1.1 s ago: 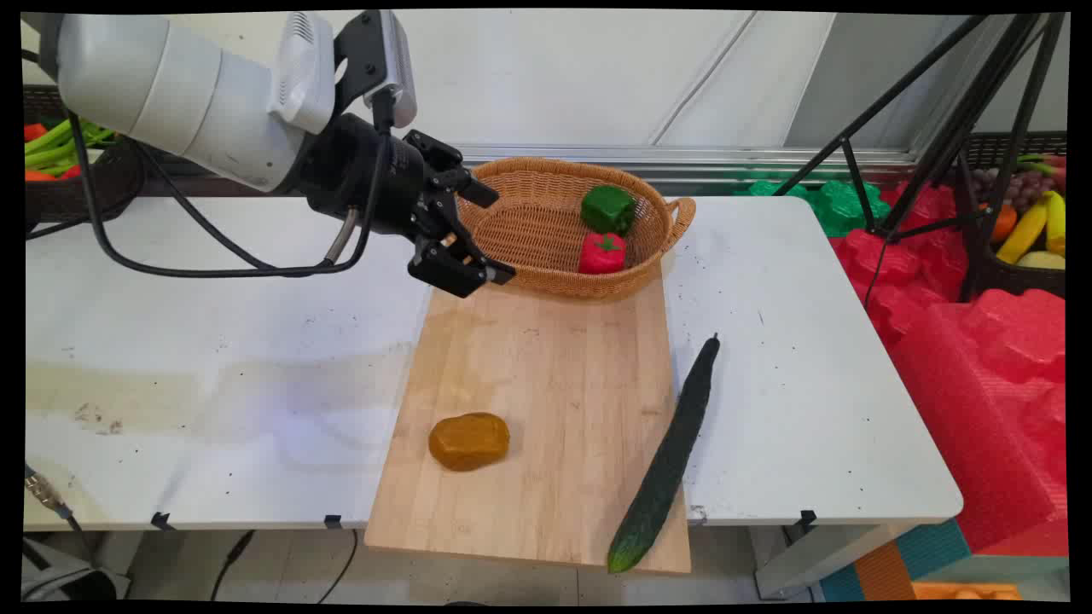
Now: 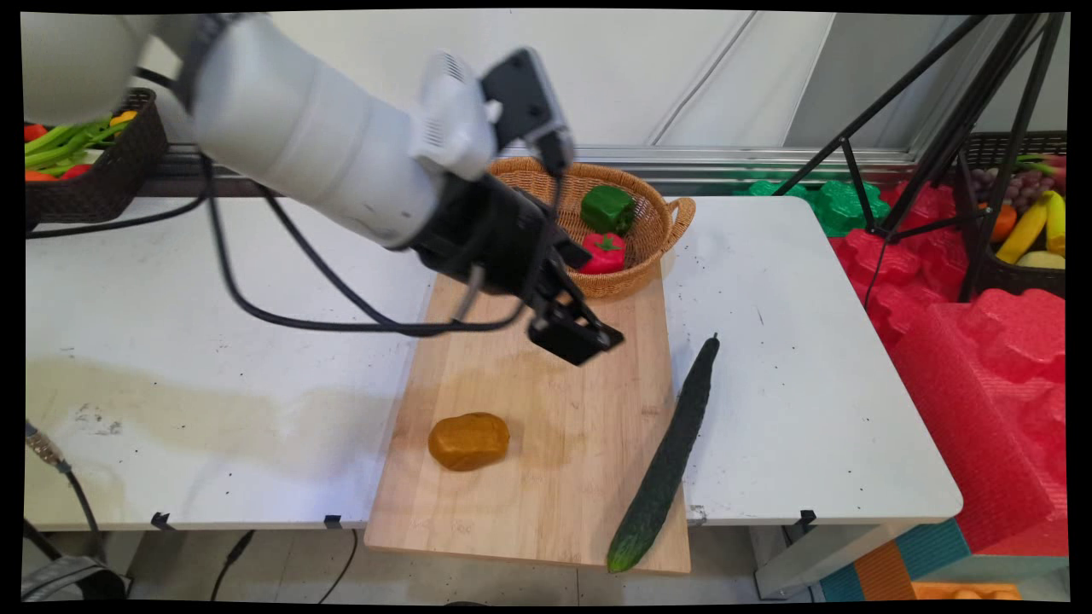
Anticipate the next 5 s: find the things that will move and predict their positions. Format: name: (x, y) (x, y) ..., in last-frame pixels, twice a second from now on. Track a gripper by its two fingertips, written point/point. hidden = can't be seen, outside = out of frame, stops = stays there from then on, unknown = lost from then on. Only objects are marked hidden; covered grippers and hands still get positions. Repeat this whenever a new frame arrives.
dark green cucumber: (671, 457) (671, 457) (671, 457) (671, 457) (671, 457) (670, 457) (668, 454) (672, 430) (671, 330) (670, 230) (650, 146)
black two-finger gripper: (619, 339)/(590, 259) (652, 390)/(619, 315) (684, 440)/(648, 370) (700, 474)/(645, 411) (701, 493)/(640, 437) (689, 501)/(639, 455) (674, 486)/(644, 462) (672, 459)/(645, 428) (664, 362)/(639, 331) (656, 265)/(634, 235) (633, 182)/(613, 152)

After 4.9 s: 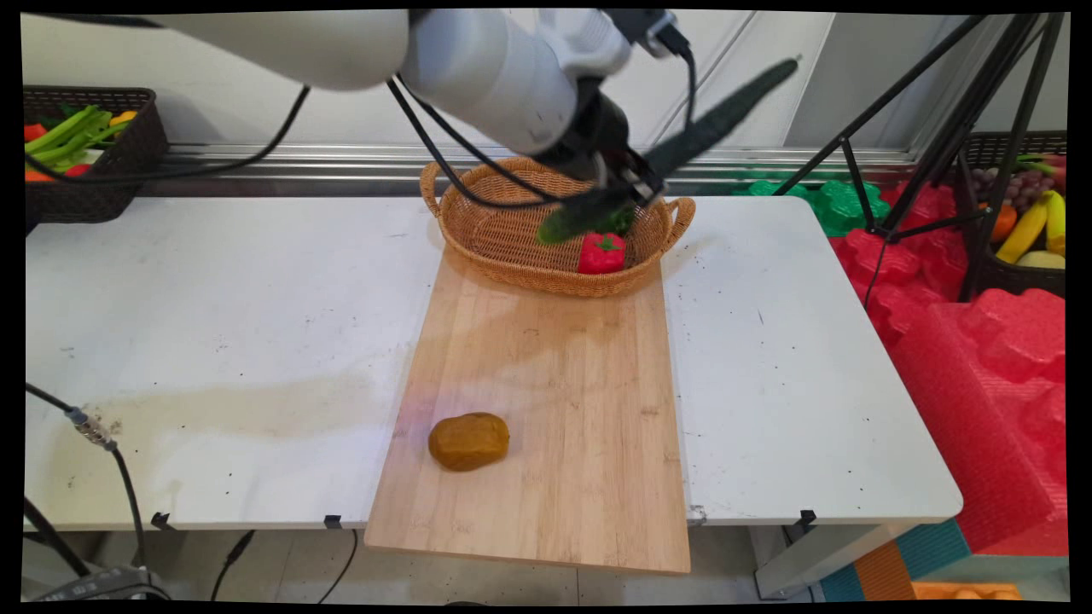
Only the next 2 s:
dark green cucumber: (669, 157) (601, 118) (561, 131) (559, 159) (549, 193)
black two-finger gripper: (650, 194)/(630, 164) (588, 152)/(571, 125) (551, 163)/(534, 138) (547, 188)/(532, 164) (539, 215)/(524, 194)

